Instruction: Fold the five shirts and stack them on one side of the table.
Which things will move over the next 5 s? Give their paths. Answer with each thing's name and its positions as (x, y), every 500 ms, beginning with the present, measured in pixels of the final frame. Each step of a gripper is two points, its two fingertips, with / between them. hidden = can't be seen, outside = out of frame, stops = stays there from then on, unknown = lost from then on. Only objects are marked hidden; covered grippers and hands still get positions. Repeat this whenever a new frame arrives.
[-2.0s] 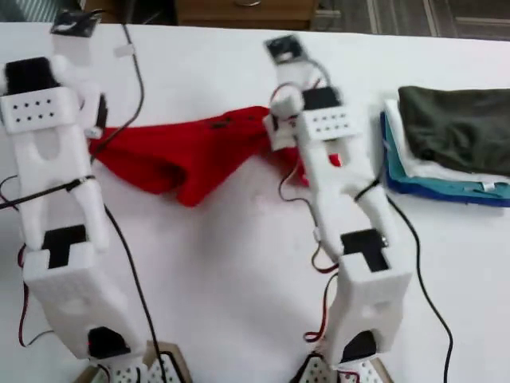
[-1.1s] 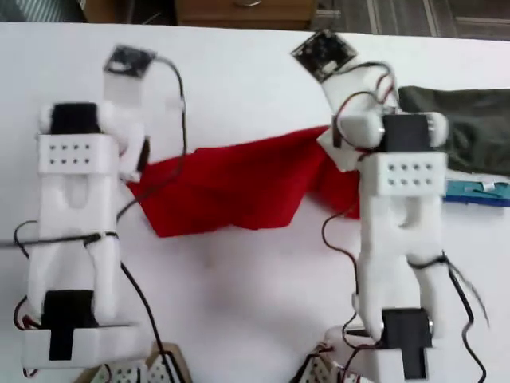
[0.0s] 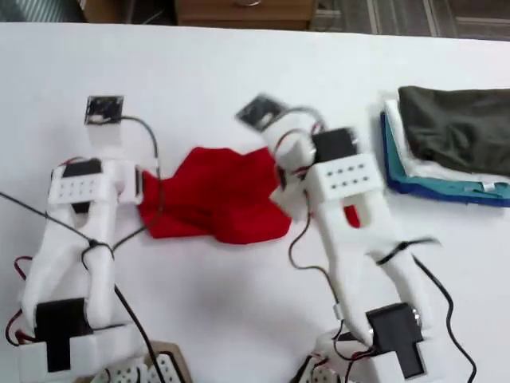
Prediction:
red T-shirt: (251, 193) (250, 193) (249, 193) (245, 193) (239, 193) (248, 197) (258, 201) (267, 204) (266, 200) (264, 195) (264, 191)
left gripper: (136, 196)/(134, 190) (130, 194)/(127, 187) (123, 191)/(121, 185) (120, 190)/(118, 184) (120, 190)/(118, 184) (141, 218)/(139, 211) (162, 246)/(160, 238) (183, 274)/(182, 266) (186, 267)/(183, 251) (189, 259)/(185, 237) (190, 251)/(185, 225)
right gripper: (288, 206)/(306, 191) (285, 217)/(298, 207) (282, 228)/(291, 222) (298, 221)/(305, 217) (328, 203)/(335, 199) (343, 202)/(349, 200) (357, 201)/(364, 200) (371, 199)/(379, 200) (369, 199)/(376, 200) (367, 199)/(374, 200) (365, 199)/(372, 199)

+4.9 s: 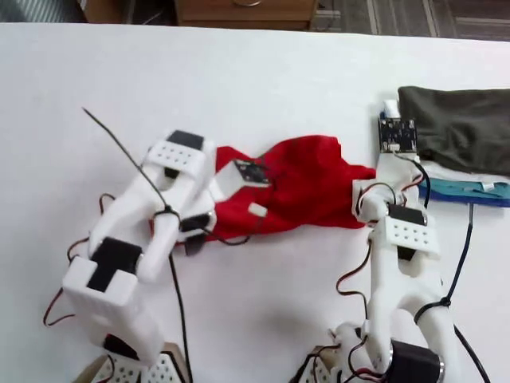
red T-shirt: (263, 191) (266, 188) (269, 184) (267, 180) stops
left gripper: (191, 254)/(186, 225) (185, 242)/(179, 223) (178, 230)/(172, 220) (163, 214)/(159, 207) (163, 230)/(155, 211) (167, 243)/(162, 215) (159, 229)/(154, 210) (151, 215)/(146, 205) (155, 219)/(144, 201) (157, 215)/(145, 196) (155, 206)/(146, 193)

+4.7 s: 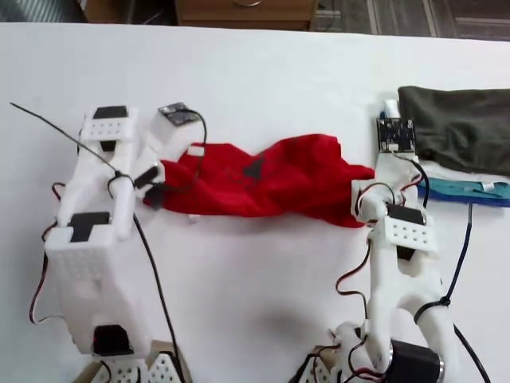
red T-shirt: (263, 180) (263, 179) (263, 178) (262, 182) (260, 186) (256, 200) (239, 251) (220, 281) (208, 285) (203, 284) (202, 283)
left gripper: (156, 209)/(146, 193) (154, 205)/(146, 193) (151, 200)/(147, 194) (113, 187)/(114, 184) (74, 173)/(81, 175) (42, 165)/(53, 171) (38, 182)/(49, 187) (42, 190)/(53, 195) (42, 209)/(52, 213) (37, 223)/(46, 227) (37, 221)/(46, 224)
right gripper: (365, 199)/(372, 199) (365, 199)/(372, 199) (365, 198)/(372, 198) (405, 178)/(419, 177) (445, 158)/(465, 157) (481, 155)/(503, 163) (501, 221)/(507, 274) (452, 185)/(491, 216) (299, 183)/(339, 176) (196, 242)/(214, 229) (202, 237)/(209, 232)

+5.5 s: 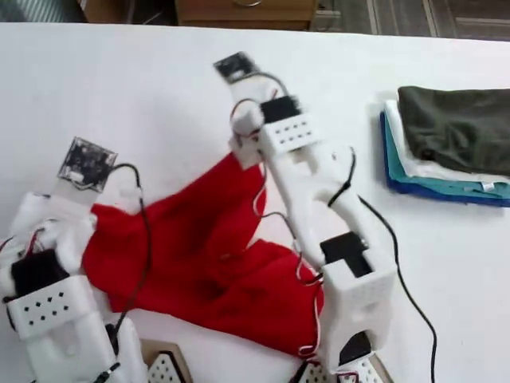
red T-shirt: (211, 262) (209, 258) (209, 257) (209, 257) (209, 257) (209, 257) (209, 257) (210, 256) (215, 249) (219, 242) (229, 228)
left gripper: (73, 217)/(81, 222) (87, 217)/(94, 222) (92, 215)/(100, 220) (92, 214)/(100, 219) (92, 214)/(100, 219) (92, 214)/(100, 219) (92, 214)/(100, 219) (94, 212)/(101, 217) (100, 204)/(107, 209) (106, 196)/(112, 202) (108, 182)/(115, 188)
right gripper: (245, 157)/(251, 154) (257, 141)/(273, 136) (255, 138)/(275, 134) (237, 147)/(258, 146) (236, 150)/(256, 151) (244, 150)/(257, 150) (247, 152)/(253, 152) (249, 150)/(255, 150) (259, 135)/(266, 135) (270, 119)/(276, 119) (292, 96)/(300, 96)

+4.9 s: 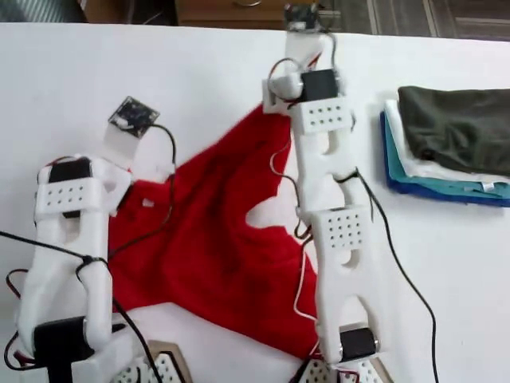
red T-shirt: (223, 237) (254, 194) (285, 152) (305, 168) (297, 215) (301, 202) (302, 185) (296, 219) (268, 202) (256, 197) (243, 191)
left gripper: (111, 190)/(117, 195) (98, 152)/(106, 158) (84, 114)/(94, 120) (50, 133)/(63, 139) (42, 172)/(59, 181) (40, 176)/(55, 184) (31, 184)/(45, 190) (45, 195)/(58, 202) (66, 167)/(77, 174) (93, 154)/(102, 160) (120, 140)/(126, 146)
right gripper: (278, 107)/(284, 107) (349, 53)/(361, 53) (419, 0)/(437, 0) (480, 36)/(500, 40) (498, 102)/(505, 109) (464, 84)/(486, 90) (457, 75)/(480, 80) (460, 103)/(485, 112) (389, 33)/(407, 37) (353, 53)/(366, 54) (317, 73)/(324, 70)

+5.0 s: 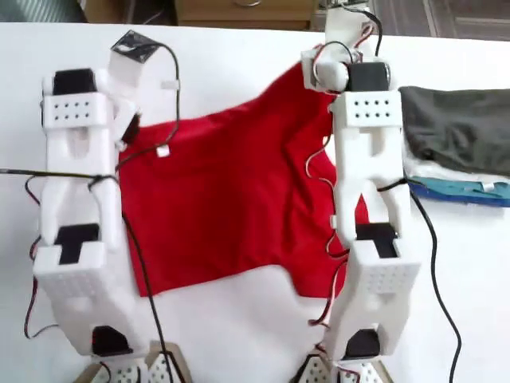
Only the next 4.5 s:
red T-shirt: (243, 191) (249, 210) (256, 219) (260, 222) (262, 226) (263, 229) (262, 230) (260, 231) (257, 229) (254, 225)
left gripper: (120, 140)/(126, 146) (120, 176)/(125, 182) (122, 223)/(127, 229) (123, 255)/(128, 260) (124, 274)/(130, 280) (126, 285)/(133, 293) (125, 285)/(142, 302) (125, 237)/(141, 256) (131, 205)/(142, 218) (138, 201)/(146, 211)
right gripper: (317, 73)/(324, 70) (346, 104)/(353, 102) (357, 140)/(364, 138) (368, 181)/(375, 178) (376, 221)/(382, 217) (372, 250)/(380, 246) (369, 255)/(384, 247) (356, 215)/(375, 209) (334, 182)/(349, 178) (317, 169)/(327, 166)

